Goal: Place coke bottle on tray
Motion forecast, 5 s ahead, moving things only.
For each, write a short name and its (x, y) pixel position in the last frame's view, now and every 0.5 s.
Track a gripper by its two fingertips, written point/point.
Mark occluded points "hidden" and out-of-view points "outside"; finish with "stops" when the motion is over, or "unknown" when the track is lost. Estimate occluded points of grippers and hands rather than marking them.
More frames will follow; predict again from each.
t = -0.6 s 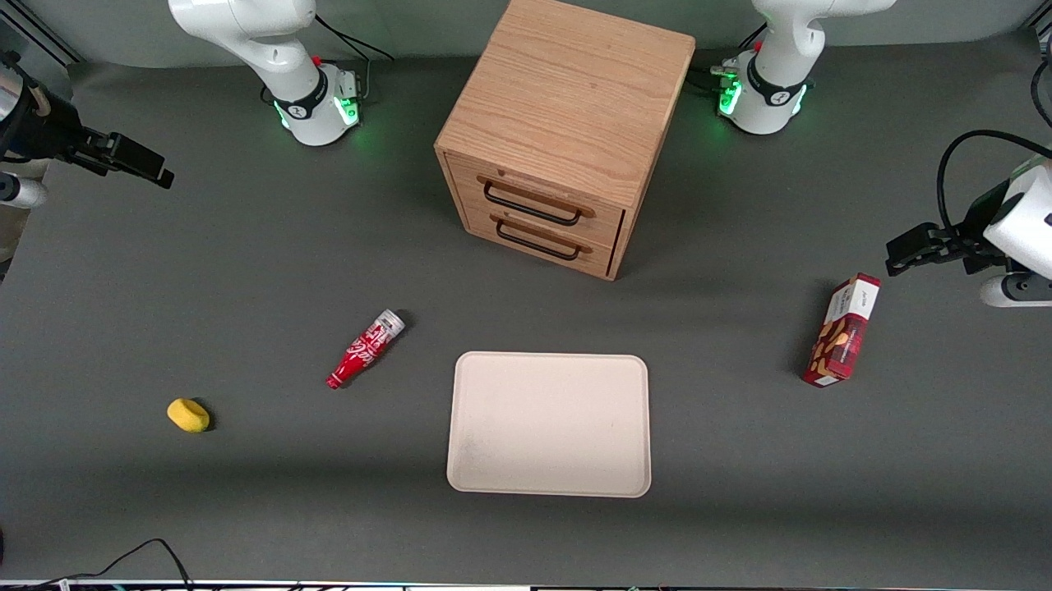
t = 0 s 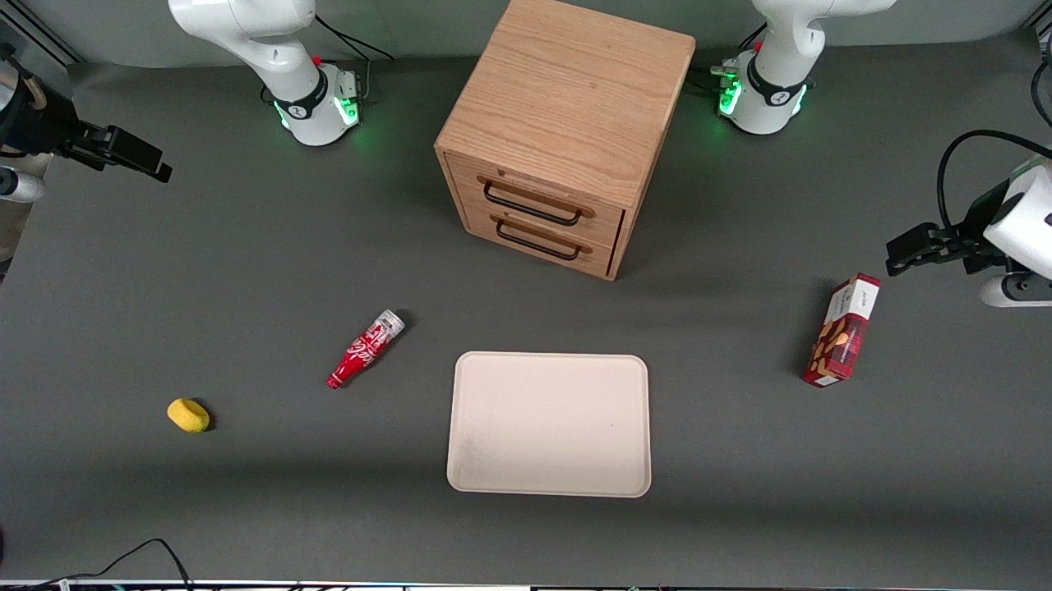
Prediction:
red coke bottle: (367, 348) (367, 348) (367, 348) (367, 348) (367, 348) (367, 348) (367, 348) (365, 348) (357, 347) (324, 320) (349, 316)
gripper: (109, 166)/(168, 177) (113, 167)/(172, 177) (200, 191)/(248, 219) (292, 284)/(329, 316) (336, 311)/(366, 338) (349, 330)/(376, 357) (356, 333)/(383, 359) (366, 343)/(381, 358) (362, 344)/(378, 359) (314, 314)/(339, 330) (344, 300)/(376, 308)

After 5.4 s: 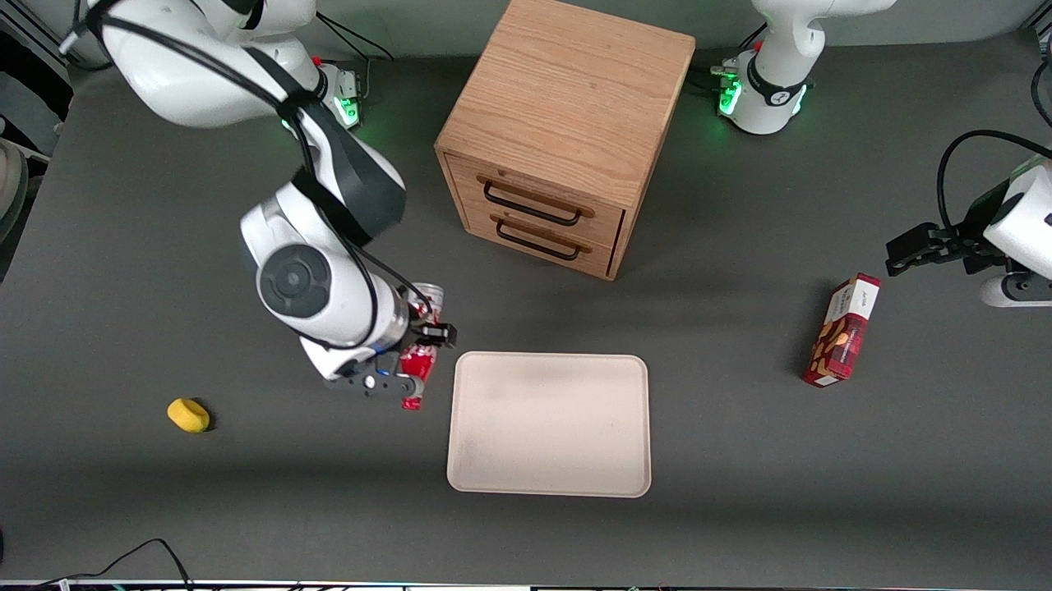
red coke bottle: (421, 345) (452, 383) (456, 406) (463, 419) (469, 420) stops
gripper: (411, 339)/(441, 342) (446, 379)/(472, 378) (443, 410)/(468, 409) (460, 416)/(484, 414) (459, 420)/(484, 418) (464, 418)/(489, 416) (454, 419)/(496, 416) (454, 420)/(496, 417) (448, 425)/(493, 421) (361, 392)/(419, 386) (182, 254)/(250, 264)

